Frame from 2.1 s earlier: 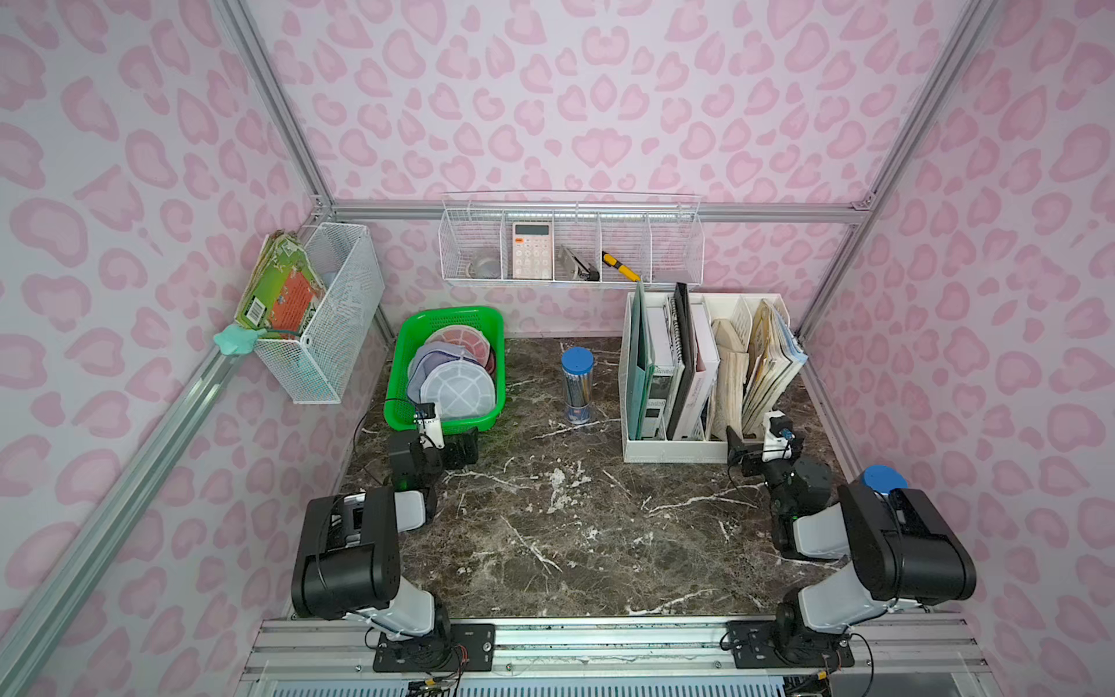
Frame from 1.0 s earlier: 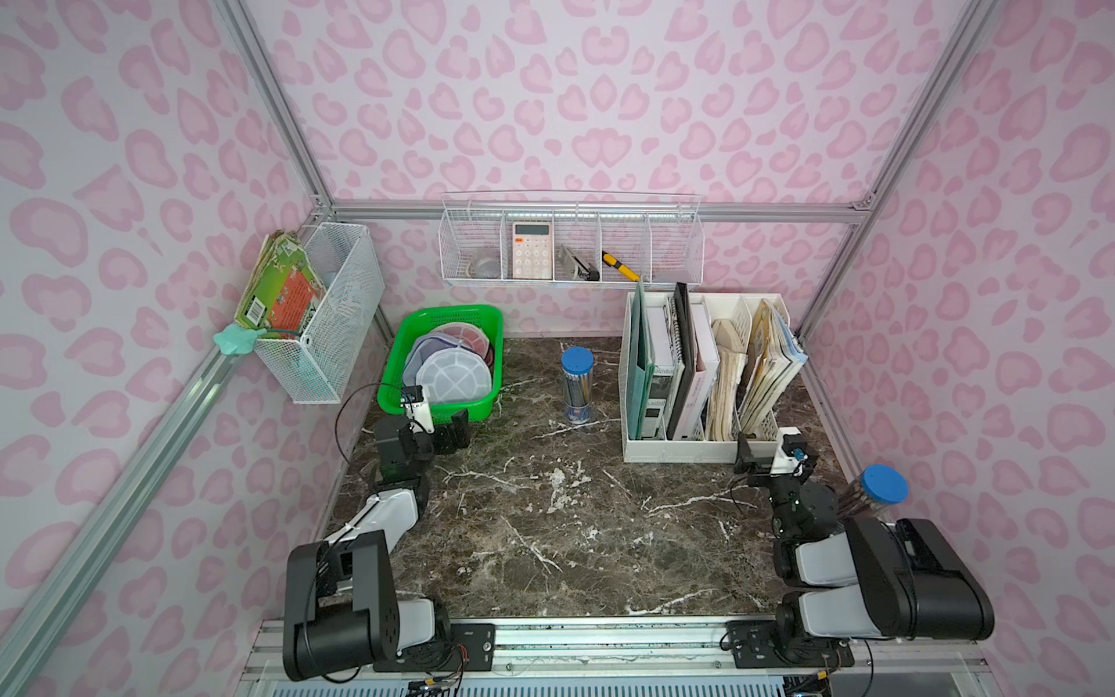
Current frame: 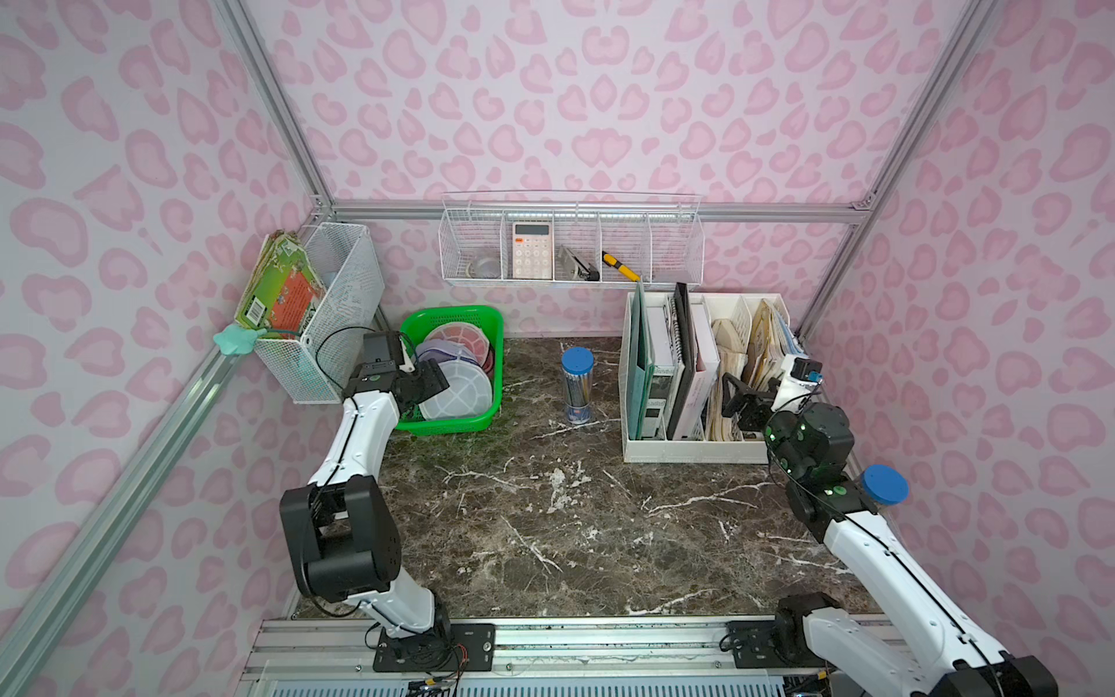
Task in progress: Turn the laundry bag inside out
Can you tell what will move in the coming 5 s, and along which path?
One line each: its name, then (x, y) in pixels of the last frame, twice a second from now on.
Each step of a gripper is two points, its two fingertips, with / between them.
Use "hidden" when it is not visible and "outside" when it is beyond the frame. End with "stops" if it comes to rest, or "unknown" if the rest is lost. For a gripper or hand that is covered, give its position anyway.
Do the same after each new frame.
purple mesh laundry bag: (449, 382) (449, 382) (450, 381) (456, 376) (477, 386) (519, 451) (536, 482) (526, 481) stops
robot's left gripper: (415, 391)/(443, 376) (427, 369)/(450, 353) (440, 354)/(447, 346) (450, 330)/(451, 329) (468, 341)/(469, 340) (530, 404)/(532, 402) (525, 436)/(526, 434) (491, 456)/(503, 429) (476, 439)/(497, 415) (464, 452)/(490, 440) (472, 468)/(494, 464)
robot's right gripper: (726, 375)/(770, 380) (698, 384)/(743, 384) (699, 381)/(744, 382) (709, 382)/(755, 385) (701, 369)/(747, 366) (684, 373)/(728, 364) (660, 393)/(700, 375) (599, 461)/(632, 432) (590, 479)/(623, 451) (570, 497)/(588, 486) (564, 491)/(574, 486)

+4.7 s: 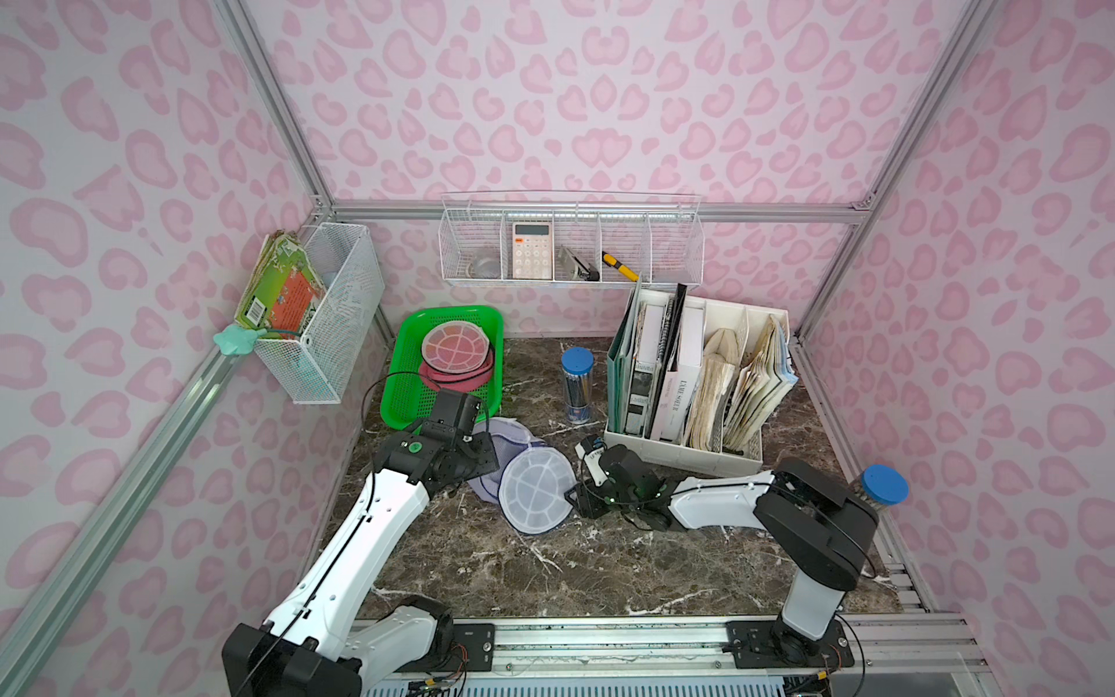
purple mesh laundry bag: (523, 476) (526, 479) (544, 471) (558, 465) (559, 464) (555, 458) (541, 451) (525, 453) (508, 467) (509, 473) (523, 483)
robot's left gripper: (465, 464)/(492, 455) (479, 471)/(483, 470) (496, 483)/(497, 482) (496, 477)/(516, 471) (558, 475)/(581, 486) (578, 485)/(592, 499) (571, 466)/(573, 468) (547, 450)/(549, 450) (530, 458)/(532, 458) (523, 465)/(526, 465) (485, 450)/(488, 450)
robot's right gripper: (566, 495)/(584, 487) (574, 482)/(575, 481) (593, 447)/(594, 446) (601, 447)/(602, 447) (599, 445)/(600, 445) (601, 444)/(602, 444) (602, 449)/(622, 444) (595, 470)/(615, 461) (547, 478)/(570, 474) (525, 467)/(535, 466) (564, 469)/(565, 469)

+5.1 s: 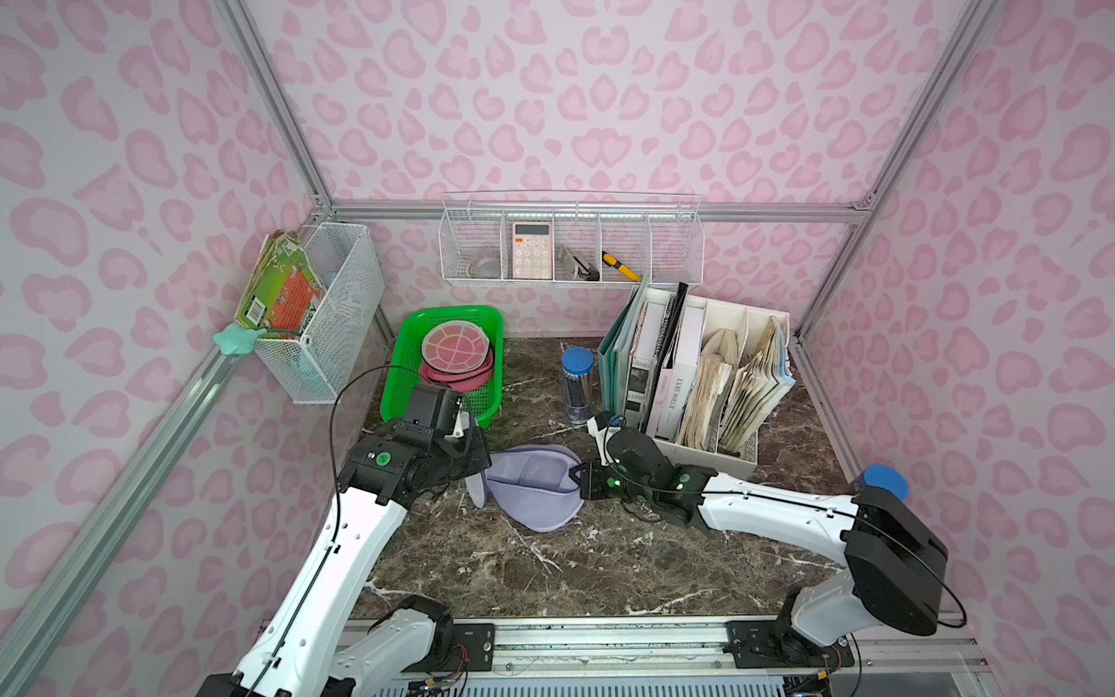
purple mesh laundry bag: (528, 486) (510, 504) (511, 507) (515, 506) (531, 504) (543, 501) (551, 498) (556, 495) (558, 493) stops
robot's left gripper: (478, 454)/(483, 452) (441, 465)/(474, 453) (508, 482)/(530, 475) (564, 480)/(590, 476) (597, 481)/(598, 481) (599, 461)/(601, 461) (584, 470)/(586, 470) (582, 470)/(584, 469) (583, 471)/(585, 470) (574, 476)/(576, 475) (578, 466)/(580, 465)
robot's right gripper: (570, 472)/(571, 472) (575, 477)/(576, 477) (582, 471)/(606, 470) (636, 473)/(672, 479) (652, 476)/(688, 484) (653, 465)/(686, 472) (641, 476)/(652, 477) (626, 467)/(627, 467) (607, 476)/(608, 476) (574, 487)/(575, 487) (557, 491)/(563, 492)

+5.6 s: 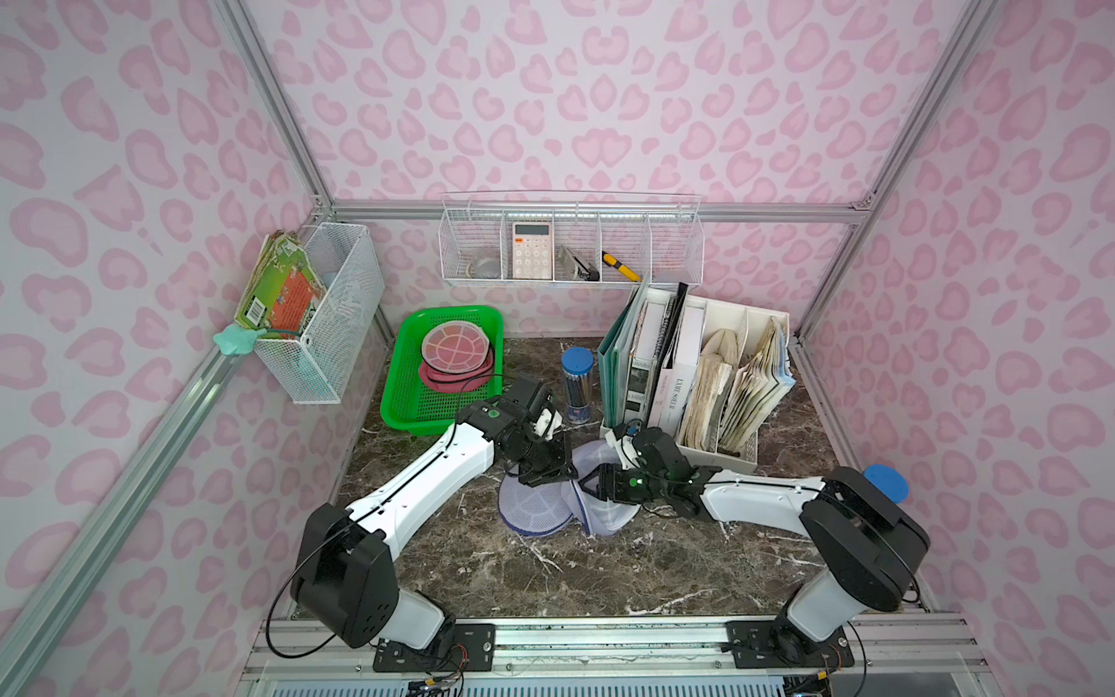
robot's left gripper: (575, 476)/(577, 476) (555, 462)/(579, 450) (536, 482)/(551, 471) (548, 483)/(561, 467) (576, 481)/(585, 467) (589, 476)/(590, 474) (576, 483)/(577, 482) (568, 490)/(570, 489) (574, 488)/(576, 488) (573, 493)/(575, 493) (560, 491)/(562, 491)
robot's right gripper: (578, 486)/(596, 489) (582, 475)/(608, 473) (584, 477)/(602, 475) (610, 471)/(611, 471) (612, 472)/(613, 472) (616, 474)/(617, 474) (620, 466)/(641, 466) (580, 452)/(609, 442) (585, 433)/(609, 426) (585, 458)/(598, 453) (607, 458)/(609, 458)

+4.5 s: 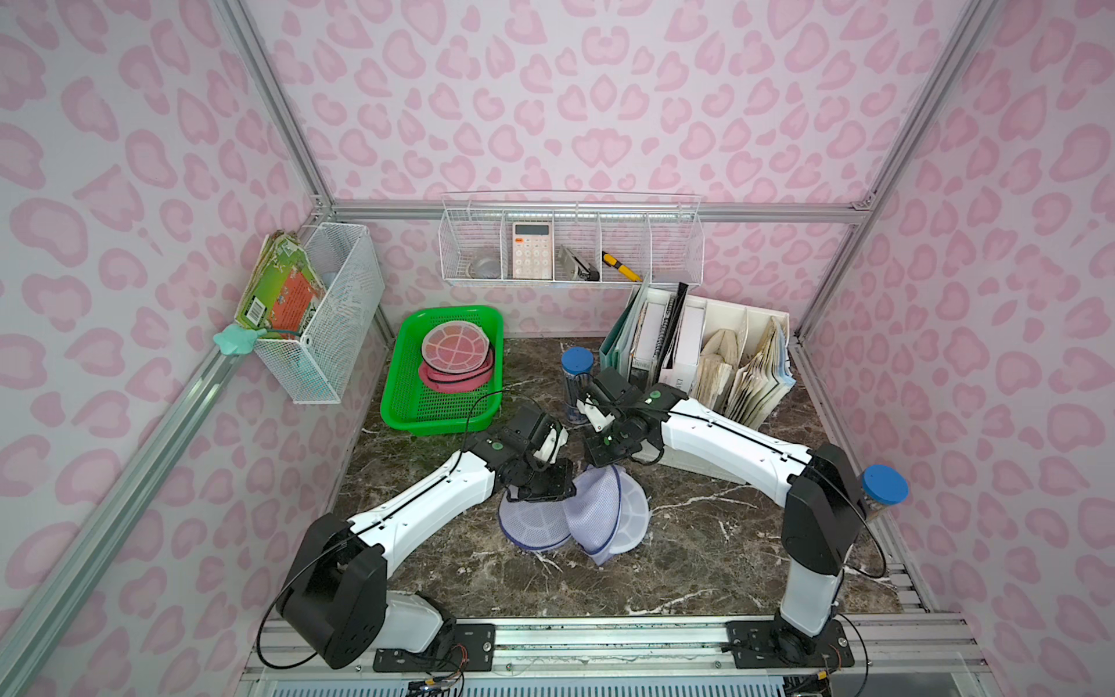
purple mesh laundry bag: (575, 511) (566, 506) (555, 487) (549, 473) (547, 468) (540, 467) (538, 469) (540, 473) (543, 476) (539, 484) (536, 488)
robot's left gripper: (573, 493)/(575, 493) (558, 490)/(560, 490) (533, 480)/(535, 480) (525, 467)/(527, 466) (523, 469)/(526, 468) (517, 464)/(519, 462) (511, 445)/(513, 444) (557, 432)/(559, 430) (514, 476)/(516, 475) (498, 491)/(500, 490) (495, 493)/(497, 492)
robot's right gripper: (587, 458)/(598, 454) (611, 458)/(612, 458) (605, 453)/(624, 450) (585, 490)/(606, 483) (582, 494)/(584, 494) (605, 480)/(617, 477) (638, 483)/(670, 479) (663, 464)/(698, 466) (627, 482)/(661, 477) (588, 484)/(608, 481) (579, 480)/(580, 480)

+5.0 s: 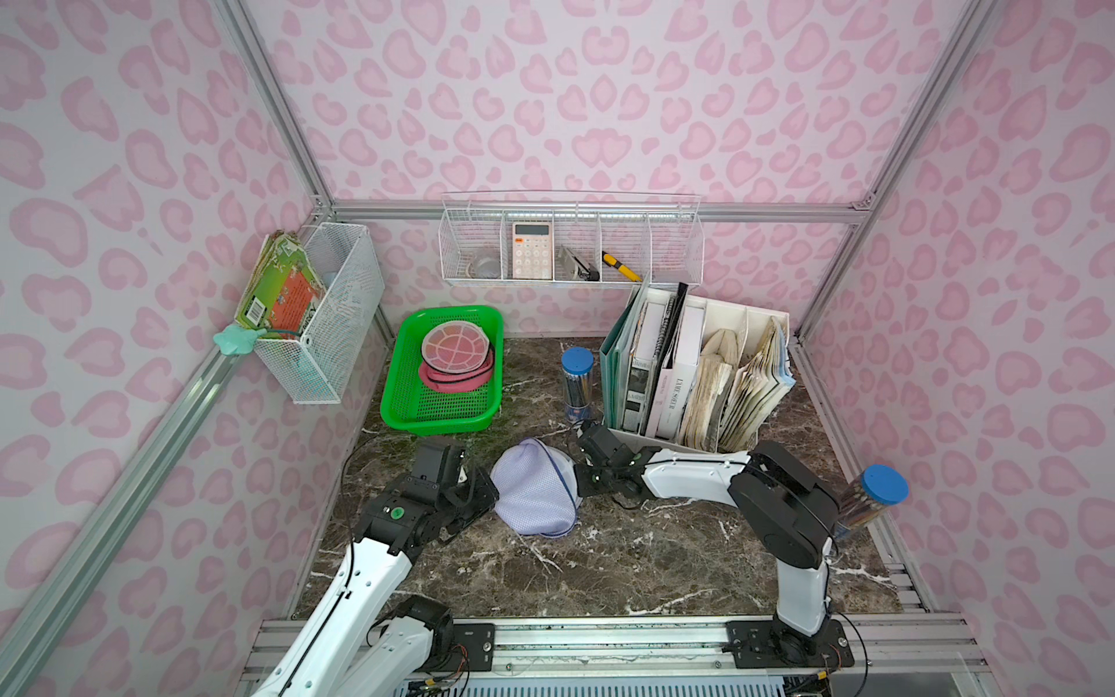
purple mesh laundry bag: (535, 488) (545, 495) (577, 488) (579, 487) (574, 491) (571, 495) (571, 495) (564, 495) (561, 483) (565, 482) (570, 486)
robot's left gripper: (495, 494)/(497, 492) (477, 499)/(479, 498) (475, 504)/(477, 503) (485, 503)/(487, 502) (487, 482)/(509, 470) (564, 471)/(572, 467) (568, 487)/(570, 487) (568, 503)/(569, 502) (565, 502)/(566, 502) (551, 484)/(554, 483) (567, 501)/(568, 500)
robot's right gripper: (578, 481)/(582, 480) (622, 490)/(623, 490) (686, 470)/(688, 470) (680, 462)/(681, 462) (643, 457)/(644, 457) (646, 461)/(647, 461) (645, 459)/(646, 459) (629, 433)/(630, 432) (627, 394)/(628, 394) (636, 420)/(637, 420) (630, 415)/(631, 414)

